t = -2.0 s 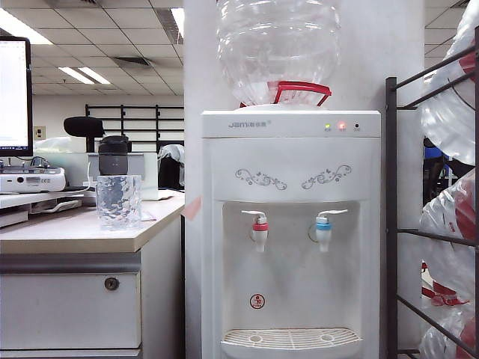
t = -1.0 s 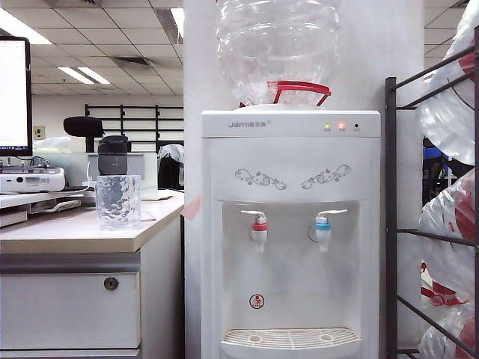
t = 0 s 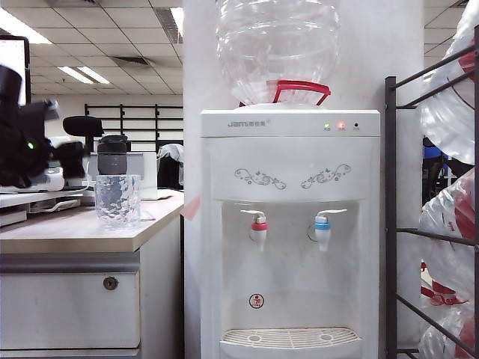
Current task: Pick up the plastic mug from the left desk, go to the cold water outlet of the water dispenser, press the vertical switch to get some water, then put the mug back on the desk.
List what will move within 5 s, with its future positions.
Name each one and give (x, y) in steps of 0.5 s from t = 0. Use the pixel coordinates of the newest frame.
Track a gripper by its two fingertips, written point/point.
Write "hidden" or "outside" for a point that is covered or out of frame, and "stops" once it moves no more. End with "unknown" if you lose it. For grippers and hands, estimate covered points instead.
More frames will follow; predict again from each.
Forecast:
clear textured plastic mug: (118, 202) (121, 202) (127, 202) (120, 202) (116, 202) (117, 202) (114, 202) (110, 202) (112, 197) (112, 136) (159, 107)
robot's left gripper: (38, 177)/(77, 174) (65, 205)/(97, 205) (72, 202)/(103, 203) (84, 203)/(88, 203) (92, 202)/(92, 202) (75, 207)/(75, 207) (62, 204)/(79, 204) (63, 206)/(79, 205) (80, 202)/(80, 202) (80, 139)/(80, 139) (120, 109)/(120, 109)

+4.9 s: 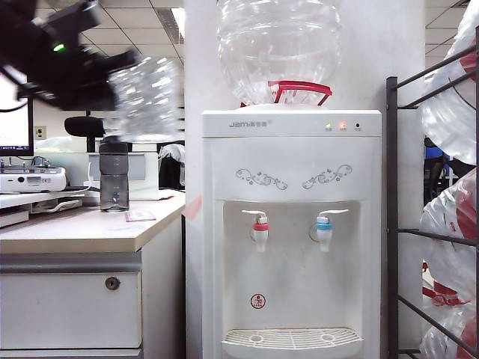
clear textured plastic mug: (144, 101) (251, 142) (303, 180) (323, 214) (339, 246) (330, 256) (329, 267) (323, 271) (316, 276) (325, 271) (327, 280)
robot's left gripper: (112, 110)/(113, 110) (207, 127)/(207, 127) (246, 186)/(247, 186) (268, 213)/(268, 213) (289, 232)/(289, 232) (281, 245)/(281, 245) (283, 259)/(283, 259) (278, 259)/(279, 259) (273, 264)/(274, 264) (284, 258)/(284, 258) (286, 265)/(287, 265)
robot's right gripper: outside outside outside outside outside outside outside (386, 54)/(386, 54) (361, 99)/(361, 99) (353, 125)/(353, 125) (357, 126)/(357, 126)

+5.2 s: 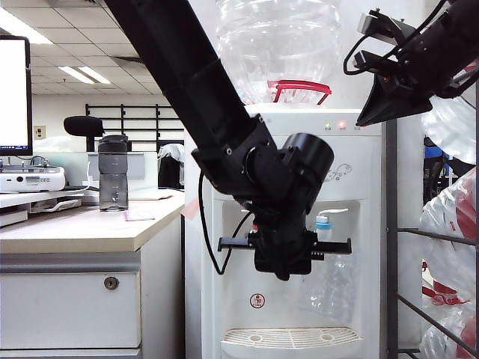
clear textured plastic mug: (327, 285) (325, 290) (330, 286) (335, 282) (333, 287) (333, 285) (334, 275) (335, 267) stops
robot's left gripper: (285, 270)/(286, 270) (285, 274)/(285, 274) (286, 270)/(286, 270) (295, 274)/(295, 274) (291, 281)/(292, 281) (284, 276)/(284, 276) (290, 272)/(290, 272) (294, 266)/(294, 266) stops
robot's right gripper: (357, 125)/(357, 125) (356, 123)/(356, 123) (352, 106)/(352, 106) (352, 99)/(352, 99) (352, 98)/(352, 98) (348, 80)/(348, 80) (348, 79)/(348, 79) (361, 81)/(361, 81) (361, 109)/(361, 109) (346, 160)/(346, 160) (339, 168)/(339, 168)

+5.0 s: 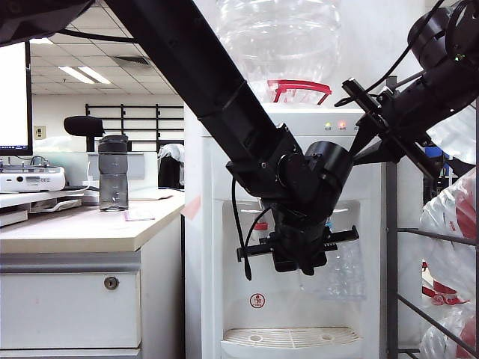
robot's right gripper: (339, 168)/(339, 168) (348, 177)/(348, 177) (352, 183)/(352, 183) (346, 181)/(346, 181) (347, 180)/(347, 180) (340, 186)/(340, 186) (342, 192)/(342, 192) (338, 210)/(338, 210) (334, 214)/(334, 214) (334, 197)/(334, 197) (337, 200)/(337, 200)

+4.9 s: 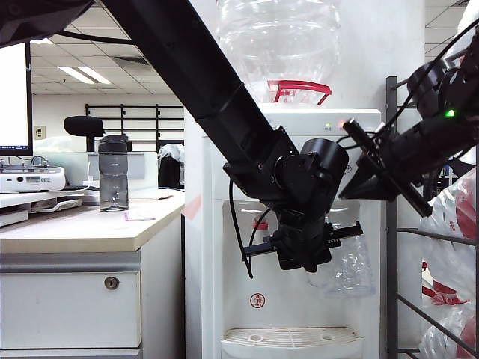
robot's right gripper: (337, 199)/(337, 199) (338, 207)/(338, 207) (336, 213)/(336, 213) (335, 214)/(335, 214) (336, 216)/(336, 216) (337, 218)/(337, 218) (338, 220)/(338, 220) stops

